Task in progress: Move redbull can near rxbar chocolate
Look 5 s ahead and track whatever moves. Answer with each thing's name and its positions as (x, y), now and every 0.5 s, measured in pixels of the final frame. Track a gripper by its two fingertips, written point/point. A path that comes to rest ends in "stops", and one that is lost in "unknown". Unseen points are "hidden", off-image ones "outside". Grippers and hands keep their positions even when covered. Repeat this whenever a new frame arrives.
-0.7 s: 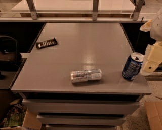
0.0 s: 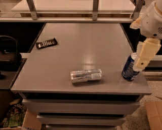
silver Red Bull can: (86, 76) (86, 76) (86, 76) (86, 76) (86, 76) (86, 76) (86, 76) (86, 76) (86, 74) (88, 69) (88, 65)
robot gripper: (136, 70)/(131, 27) (126, 69)/(117, 27) (117, 73)/(105, 31) (109, 80)/(97, 41) (103, 84)/(92, 47) (99, 87)/(89, 51) (94, 89)/(87, 55) (90, 86)/(86, 65) (89, 81)/(87, 68) (90, 76)/(88, 63) (90, 72)/(89, 60)

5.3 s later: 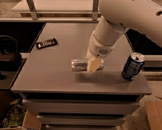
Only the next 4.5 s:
silver Red Bull can: (88, 65) (82, 58) (75, 51) (71, 48) (66, 46) (62, 44) (58, 45) (56, 45) (54, 44) (53, 44)
robot gripper: (90, 72)/(88, 59) (85, 64)/(82, 52) (79, 55)/(75, 44) (75, 52)/(70, 42) (70, 49)/(65, 40) (66, 48)/(60, 39) (63, 48)/(57, 40) (61, 48)/(55, 40) (59, 48)/(53, 40) (57, 47)/(52, 39)

